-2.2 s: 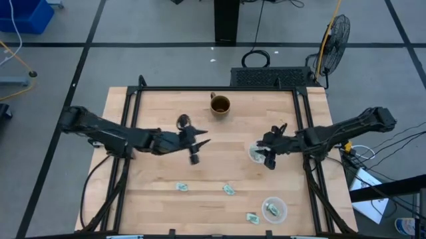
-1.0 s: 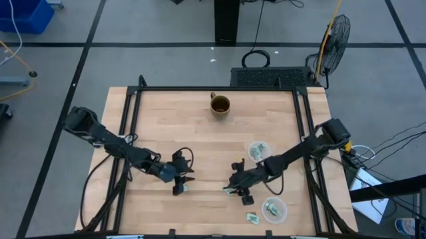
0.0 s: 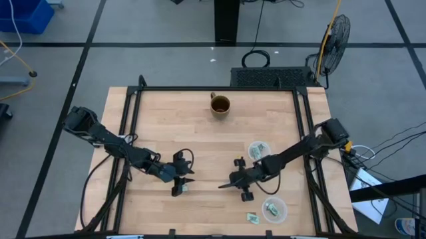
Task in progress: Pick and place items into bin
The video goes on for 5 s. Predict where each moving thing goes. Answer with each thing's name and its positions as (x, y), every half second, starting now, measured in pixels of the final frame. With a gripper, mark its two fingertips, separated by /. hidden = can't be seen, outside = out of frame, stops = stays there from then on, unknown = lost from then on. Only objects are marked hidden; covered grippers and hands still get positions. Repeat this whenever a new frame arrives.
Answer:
small green packet: (182, 187) (182, 187) (182, 187) (182, 187) (182, 187) (182, 187) (180, 185) hidden (211, 147) (220, 137) (225, 137)
robot's left gripper: (194, 174)/(194, 181) (194, 174)/(195, 180) (196, 170)/(197, 177) (198, 168)/(198, 175) (180, 176)/(180, 183) (178, 179)/(179, 186) (177, 179)/(178, 182) (195, 163)/(195, 163) (211, 146)/(211, 146) (219, 134)/(219, 135) (224, 135)/(224, 135)
robot's right gripper: (232, 185)/(231, 184) (266, 210)/(266, 210) (274, 214)/(274, 213) (270, 215)/(269, 211) (253, 189)/(252, 185) (245, 170)/(245, 166) (243, 165)/(244, 161) (239, 158)/(239, 155) (232, 154)/(233, 146) (227, 142)/(229, 133) (226, 141)/(228, 133)

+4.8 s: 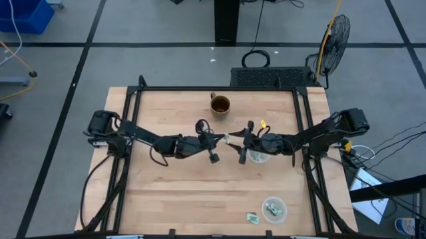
small green packet: (226, 137) (224, 136) (226, 137) (225, 137) (224, 137) hidden hidden (258, 152) stops
robot's right gripper: (226, 141)/(228, 133) (226, 141)/(228, 133) (226, 137)/(228, 133) (227, 136)/(227, 135) (233, 137)/(233, 137) (258, 152)/(258, 152) (255, 155)/(257, 150) (249, 192)/(246, 186) (254, 215)/(250, 209) (253, 221)/(250, 215) (252, 217)/(252, 217)

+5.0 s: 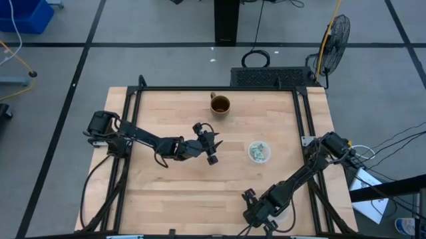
robot's left gripper: (219, 133)/(223, 140) (219, 133)/(222, 140) (219, 133)/(223, 140) (219, 130)/(223, 137) (187, 119)/(190, 128) (158, 123)/(160, 131) (156, 127)/(156, 136) (158, 129)/(158, 137) (166, 134)/(166, 141) stops
robot's right gripper: (252, 217)/(252, 217) (264, 205)/(264, 205) (273, 206)/(273, 203) (273, 205)/(274, 199) (275, 204)/(273, 198) (284, 201)/(279, 195) (300, 182)/(294, 177) (308, 179)/(301, 175) (304, 182)/(298, 177) (286, 175)/(282, 170) (286, 175)/(281, 170)

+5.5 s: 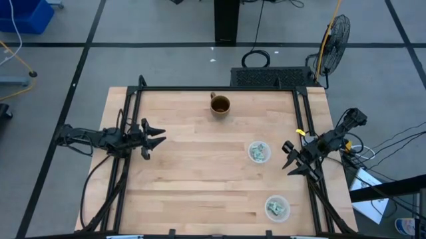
robot's right gripper: (286, 175)/(281, 170) (286, 175)/(281, 170) (286, 175)/(281, 170) (286, 175)/(281, 170) (286, 175)/(281, 170) (277, 161)/(274, 156) (271, 145)/(269, 140) stops

